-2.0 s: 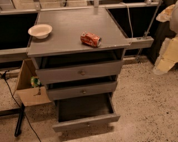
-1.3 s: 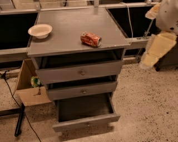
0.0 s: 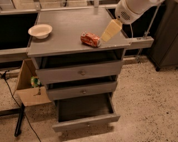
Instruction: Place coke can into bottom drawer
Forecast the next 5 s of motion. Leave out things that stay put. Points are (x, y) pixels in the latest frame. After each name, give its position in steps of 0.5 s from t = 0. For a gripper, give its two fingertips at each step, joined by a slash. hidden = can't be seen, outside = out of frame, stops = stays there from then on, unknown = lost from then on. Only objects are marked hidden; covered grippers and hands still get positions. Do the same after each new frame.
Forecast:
robot gripper with yellow fingers: (102, 41)/(112, 22) (93, 42)/(101, 21) (96, 43)/(105, 22) (97, 44)/(105, 23) (95, 45)/(104, 25) (92, 45)/(100, 26) (88, 45)/(97, 27) (86, 45)/(94, 28) (85, 45)/(92, 29) (84, 45)/(91, 30) (84, 45)/(90, 32)

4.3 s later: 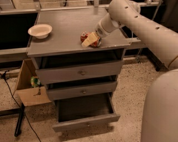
red coke can: (91, 39) (91, 39) (90, 39) (90, 39) (92, 38) (93, 36) (95, 37) (95, 45) (94, 53) (93, 55) (92, 62)
robot gripper with yellow fingers: (83, 45)/(91, 29) (84, 45)/(90, 31) (84, 44)/(89, 34) (85, 43)/(89, 35) (86, 42)/(90, 33) (87, 41)/(92, 32) (90, 43)/(94, 33) (91, 51)/(95, 40) (91, 59)/(94, 47) (89, 62)/(93, 48) (88, 70)/(92, 55)

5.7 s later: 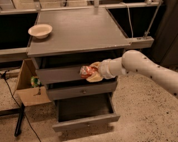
red coke can: (90, 72) (89, 80) (88, 83) (88, 86) (88, 90) (89, 93) (90, 99) (91, 100) (91, 101) (92, 103) (92, 106)
robot gripper with yellow fingers: (87, 80)/(90, 66) (86, 87)/(88, 73) (86, 90)/(88, 77) (86, 93)/(87, 80) (87, 96)/(88, 83) (88, 99)/(89, 87) (88, 105)/(90, 93) (89, 106)/(90, 94) (90, 106)/(91, 96) (90, 109)/(91, 98) (91, 111)/(92, 101)

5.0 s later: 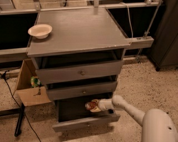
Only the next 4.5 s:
red coke can: (92, 106) (90, 107) (89, 107) (88, 108) (88, 108) (88, 108) (88, 108) (86, 107) stops
robot gripper with yellow fingers: (91, 111)/(92, 101) (89, 112)/(90, 102) (88, 112)/(89, 103) (87, 113)/(88, 104) (87, 113)/(88, 104) (87, 113)/(88, 104) (87, 113)/(88, 104) (86, 112)/(87, 102) stops

